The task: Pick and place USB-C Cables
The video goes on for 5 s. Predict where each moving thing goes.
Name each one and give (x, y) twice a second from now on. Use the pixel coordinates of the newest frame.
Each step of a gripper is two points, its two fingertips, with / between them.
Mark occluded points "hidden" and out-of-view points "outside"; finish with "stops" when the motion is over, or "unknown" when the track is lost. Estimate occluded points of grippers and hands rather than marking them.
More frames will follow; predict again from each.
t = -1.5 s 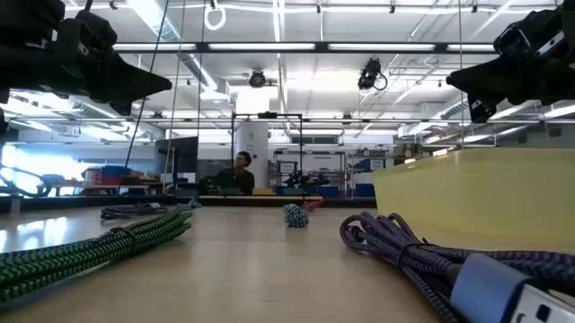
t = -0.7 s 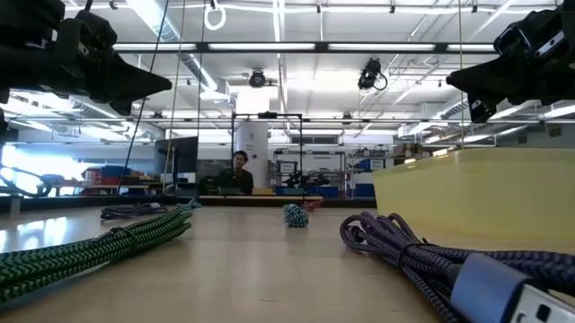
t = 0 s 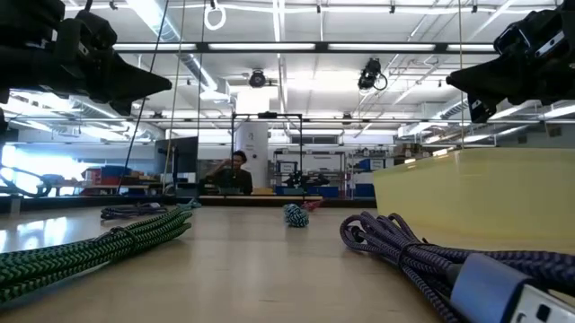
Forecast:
robot's left gripper: (169, 86)/(169, 85) (169, 85)/(169, 84) (170, 62)/(170, 60) (165, 30)/(164, 27) (163, 23)/(162, 21) (164, 26)/(163, 23) (164, 26)/(163, 23) (165, 29)/(164, 26) (166, 34)/(165, 31) stops
robot's right gripper: (448, 82)/(446, 84) (448, 82)/(446, 84) (448, 82)/(446, 84) (447, 72)/(445, 74) outside outside (336, 24)/(339, 35) (296, 83)/(304, 94) (305, 147)/(315, 151) (312, 200)/(324, 202) (309, 209)/(313, 209)

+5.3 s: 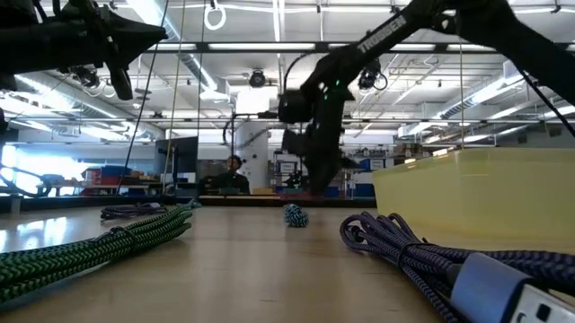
red braided cable bundle: (305, 195) (354, 74) (418, 73) (482, 91) (519, 118) hidden hidden hidden hidden hidden hidden
robot's right gripper: (315, 192)/(315, 193) (372, 72)/(373, 72) (439, 34)/(440, 34) (494, 89)/(495, 89) (552, 141)/(554, 142) outside outside outside (525, 148)/(538, 150) (564, 36)/outside outside

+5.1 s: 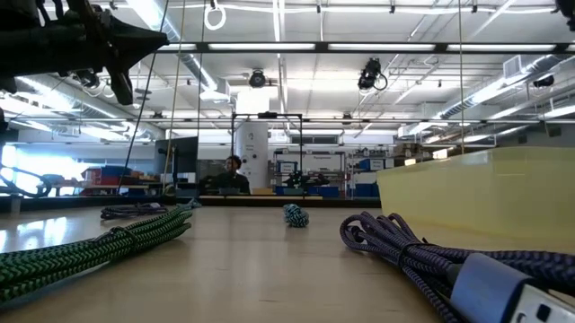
red braided cable bundle: hidden hidden hidden (499, 34) (477, 48) (479, 110) hidden hidden hidden hidden hidden
robot's left gripper: (168, 41)/(167, 38) (168, 41)/(167, 39) (167, 37)/(166, 34) (168, 41)/(167, 38) (168, 41)/(167, 39) (168, 41)/(167, 39) (168, 43)/(168, 40) (168, 44)/(168, 41) (168, 44)/(168, 41) (168, 44)/(168, 41) (171, 65)/(171, 63)
robot's right gripper: outside outside outside outside (521, 58)/(522, 59) (488, 118)/(489, 118) (542, 185)/(544, 185) (568, 206)/(570, 206) outside (560, 209)/outside (479, 115)/(495, 120)

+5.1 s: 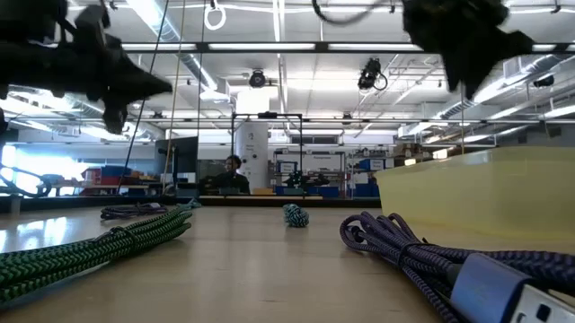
purple braided cable bundle: (135, 211) (135, 211) (135, 211) (150, 207) (181, 174) (202, 109) (218, 24) (222, 6) (224, 5) (240, 7) (299, 23)
robot's left gripper: (171, 91)/(171, 88) (138, 132)/(143, 121) (125, 187)/(141, 178) (146, 218)/(167, 210) (159, 215)/(161, 214) (237, 41)/(238, 40) (230, 11)/(231, 9) (231, 10)/(231, 8) (232, 7)/(233, 5) (252, 10)/(253, 8) (255, 8)/(256, 4)
robot's right gripper: (450, 93)/(464, 99) (384, 33)/(394, 43) (379, 34)/(386, 44) (379, 35)/(385, 44) (379, 35)/(385, 45) (359, 28)/(365, 38) outside outside/(247, 5) outside/(255, 18) outside/(255, 9) outside

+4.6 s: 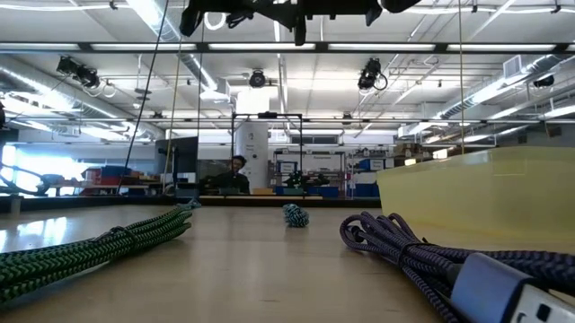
purple braided cable bundle: (243, 8) (312, 26) (381, 45) (447, 53) (473, 109) hidden hidden hidden hidden hidden hidden
robot's left gripper: (253, 11)/(254, 9) (256, 6)/outside outside outside outside outside outside outside outside (221, 75)/(232, 67) (174, 129)/(185, 132)
robot's right gripper: outside/(254, 7) outside (327, 33)/(327, 36) (419, 36)/(420, 39) (442, 127)/(444, 130) (450, 184)/(452, 186) (468, 202)/(471, 203) (440, 183)/(448, 189) (375, 71)/(381, 85) (348, 13)/(351, 33) outside

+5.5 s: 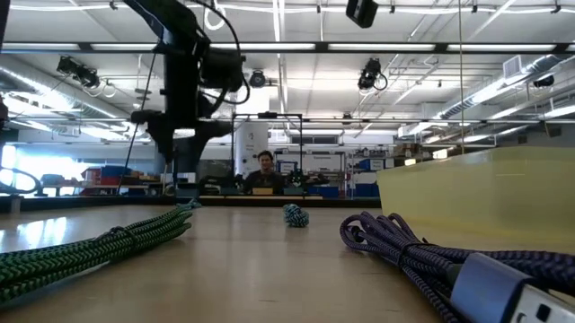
light blue braided cable bundle: (189, 205) (189, 205) (199, 205) (230, 151) (253, 61) (252, 5) (252, 2) (258, 2) (303, 12) (387, 36) (420, 43)
robot's left gripper: (172, 164)/(196, 168) (185, 191)/(210, 192) (193, 214)/(212, 214) (228, 179)/(230, 178) (257, 39)/(258, 37) (261, 1)/outside (262, 0)/outside outside outside outside outside
robot's right gripper: outside outside outside outside outside (273, 0)/(274, 22) outside outside outside (374, 43)/(375, 44) (424, 80)/(426, 82)

